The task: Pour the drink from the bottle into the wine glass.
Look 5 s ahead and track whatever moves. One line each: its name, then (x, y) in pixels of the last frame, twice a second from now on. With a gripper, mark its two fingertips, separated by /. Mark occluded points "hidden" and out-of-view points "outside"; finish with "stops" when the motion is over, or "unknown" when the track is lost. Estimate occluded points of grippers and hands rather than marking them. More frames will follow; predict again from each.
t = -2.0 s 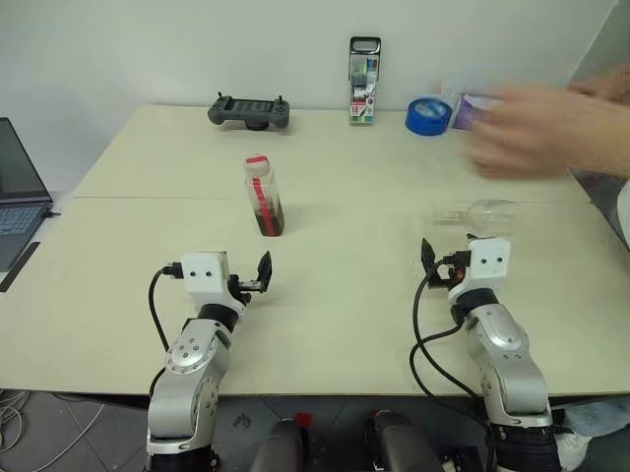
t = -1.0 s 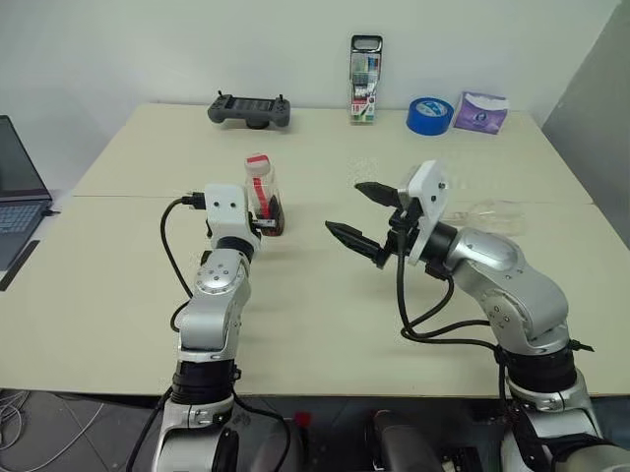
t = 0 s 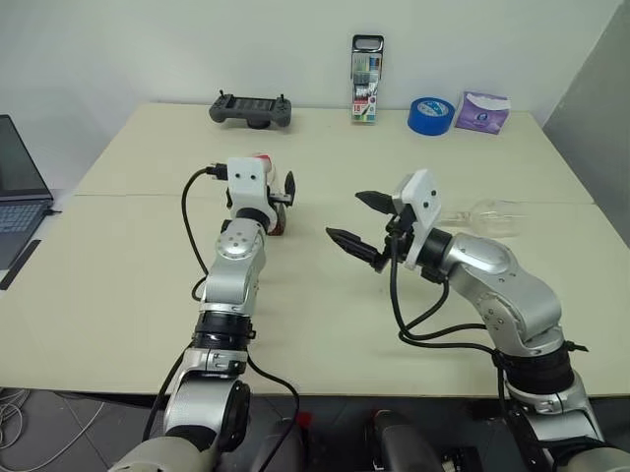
clear bottle with red stripe: (265, 199) (268, 198) (313, 198) (344, 230) (343, 232) (354, 237) (364, 253) (356, 251) (345, 244) (351, 247) (357, 250)
white bottle cap with red stripe: (257, 163) (262, 162) (305, 160) (343, 195) (344, 197) (349, 206) (363, 217) (356, 216) (346, 209) (352, 212) (358, 215)
left gripper: (233, 173)/(290, 171) (246, 174)/(280, 172) (294, 168)/(330, 174) (335, 199)/(361, 218) (335, 202)/(359, 221) (345, 214)/(368, 236) (361, 222)/(385, 247) (352, 221)/(376, 245) (339, 216)/(363, 238) (346, 219)/(371, 241) (353, 221)/(378, 245)
right gripper: (326, 229)/(354, 194) (328, 234)/(357, 200) (338, 155)/(376, 134) (311, 208)/(346, 184) (320, 197)/(343, 185) (326, 215)/(348, 193) (348, 233)/(357, 203) (342, 232)/(359, 197) (327, 209)/(366, 184) (335, 216)/(359, 191) (342, 223)/(351, 198)

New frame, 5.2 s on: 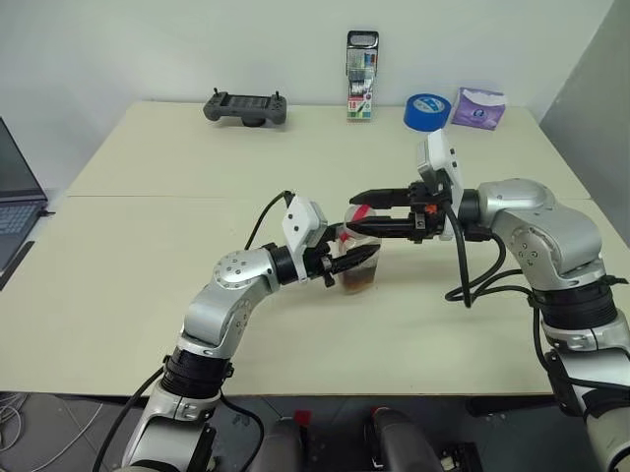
clear bottle with red stripe: (359, 252) (346, 242) (342, 235) (344, 237) (344, 237) (357, 246) (355, 247) (348, 244) stops
white bottle cap with red stripe: (360, 216) (346, 207) (341, 201) (345, 203) (346, 204) (360, 211) (359, 211) (352, 209) stops
left gripper: (356, 222)/(381, 246) (340, 214)/(365, 236) (333, 209)/(359, 230) (337, 210)/(364, 231) (337, 210)/(363, 231) (351, 217)/(377, 240) (350, 219)/(375, 242) (343, 217)/(368, 239) stops
right gripper: (345, 225)/(348, 201) (337, 212)/(359, 182) (326, 197)/(367, 172) (328, 196)/(371, 180) (327, 202)/(361, 187) (343, 218)/(358, 198) (350, 233)/(358, 197) (343, 230)/(357, 190) (335, 220)/(357, 185) (327, 210)/(358, 179) (331, 211)/(363, 182)

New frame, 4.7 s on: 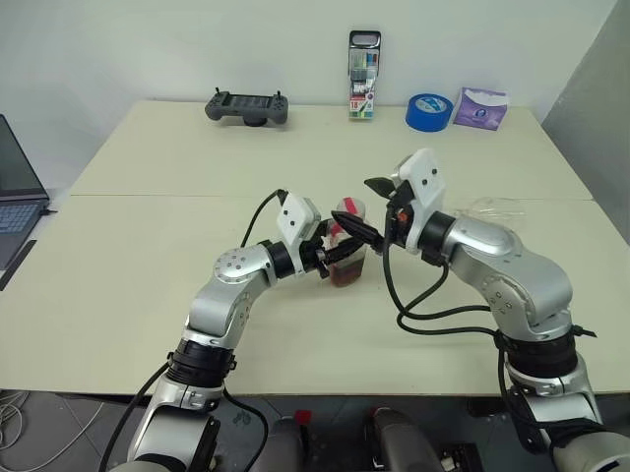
clear bottle with red stripe: (348, 245) (347, 244) (346, 243) (345, 243) (345, 242) (347, 244) (346, 243) (361, 236) (349, 227) (343, 224) (322, 211)
white bottle cap with red stripe: (350, 209) (350, 209) (350, 208) (349, 207) (348, 206) (404, 187) (486, 206) (495, 273) (482, 265) stops
left gripper: (343, 217)/(366, 238) (341, 217)/(365, 238) (340, 216)/(365, 237) (340, 215)/(364, 237) (340, 214)/(364, 235) (341, 215)/(367, 236) (341, 215)/(367, 234) (354, 208)/(383, 229) (342, 200)/(370, 218) (333, 197)/(362, 214) (303, 190)/(342, 199)
right gripper: (331, 211)/(363, 181) (331, 210)/(363, 182) (331, 208)/(363, 183) (327, 210)/(359, 189) (329, 210)/(352, 194) (384, 190)/(410, 176) (466, 201)/(491, 197) (479, 271)/(503, 264) (470, 258)/(498, 253) (468, 249)/(525, 255) (448, 220)/(520, 220)

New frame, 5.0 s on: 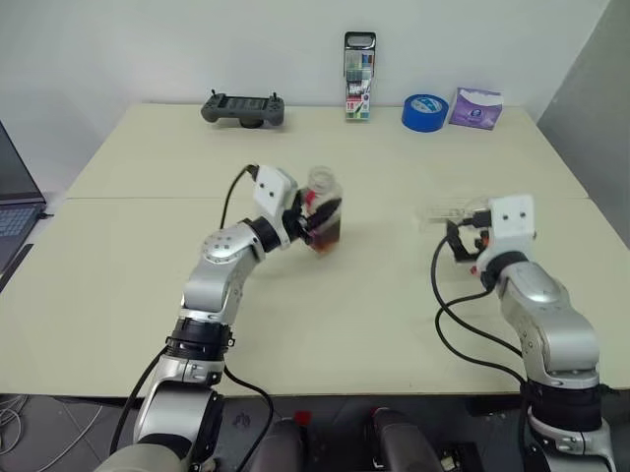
clear bottle with red stripe: (322, 211) (219, 186) (212, 199) stops
clear wine glass: (476, 216) (476, 216) (476, 216) (476, 216) (476, 216) (476, 216) (475, 216) (454, 213) (372, 200) (340, 197) (344, 199)
left gripper: (303, 190)/(342, 199) (193, 166)/(228, 163) (184, 182)/(226, 180) (172, 222)/(233, 221) (264, 261)/(297, 275) (332, 239)/(360, 265) (329, 240)/(357, 265) (319, 239)/(348, 264) (284, 236)/(314, 258) (244, 239)/(275, 263) (240, 239)/(272, 263)
right gripper: (448, 220)/(520, 220) (308, 244)/(338, 214) (303, 249)/(333, 218) (309, 247)/(338, 216) (398, 208)/(431, 209) (453, 200)/(461, 236) (451, 198)/(456, 226) (439, 201)/(443, 215) (364, 208)/(373, 211) (333, 213)/(345, 211) (331, 224)/(347, 219)

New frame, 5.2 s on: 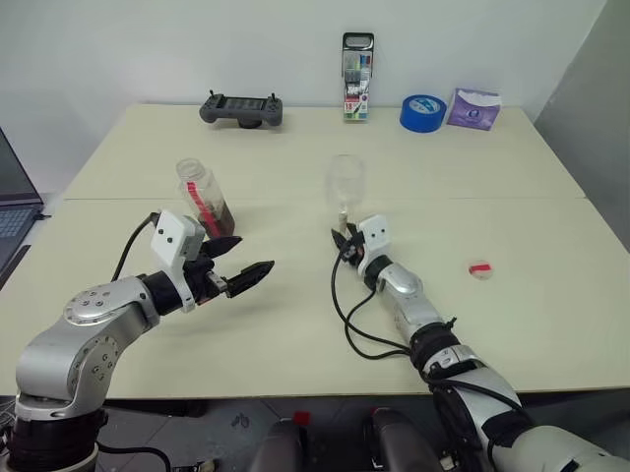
clear bottle with red stripe: (209, 200) (209, 200) (209, 200) (209, 200) (209, 200) (211, 199) (215, 198) (257, 128) (305, 131) (312, 127) (312, 119)
white bottle cap with red stripe: (481, 269) (481, 269) (481, 269) (481, 269) (481, 269) (481, 269) (481, 269) (499, 278) (488, 269) hidden hidden
clear wine glass: (345, 200) (346, 200) (348, 200) (348, 200) (348, 200) (348, 200) (348, 200) (365, 200) (352, 200) stops
left gripper: (243, 238)/(275, 262) (227, 243)/(262, 260) (206, 239)/(245, 249) (186, 197)/(232, 207) (177, 186)/(226, 191) (182, 177)/(228, 179) (189, 173)/(225, 172) (247, 106)/(280, 117) (333, 94)/(340, 134) (345, 106)/(338, 144) (348, 104)/(338, 141)
right gripper: (331, 229)/(348, 222) (338, 239)/(365, 223) (349, 236)/(380, 209) (350, 189)/(379, 145) (339, 177)/(366, 134) (337, 180)/(365, 137) (338, 180)/(367, 138) (411, 226)/(444, 193) (415, 239)/(455, 206) (415, 229)/(457, 197) (414, 222)/(456, 190)

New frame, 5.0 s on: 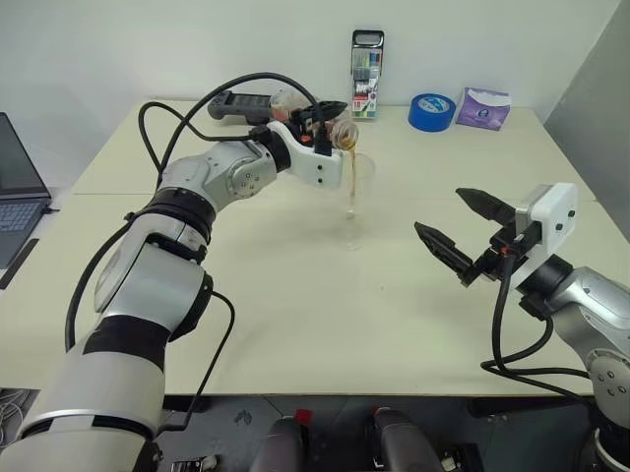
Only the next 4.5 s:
clear bottle with red stripe: (312, 119) (312, 115) (308, 115) (305, 107) (304, 103) (306, 107) (309, 113) (272, 140) (208, 177) (196, 193)
left gripper: (348, 104)/(338, 141) (349, 100)/(338, 138) (345, 105)/(333, 142) (343, 97)/(330, 134) (344, 94)/(330, 131) (346, 98)/(332, 134) (344, 93)/(338, 131) (278, 108)/(295, 132) (178, 154)/(223, 153) (162, 177)/(219, 175)
right gripper: (414, 222)/(456, 190) (412, 223)/(453, 191) (409, 225)/(450, 193) (408, 225)/(448, 192) (405, 226)/(445, 192) (401, 225)/(441, 190) (393, 213)/(434, 176) (352, 204)/(391, 168) (307, 208)/(341, 178) (309, 211)/(342, 183)

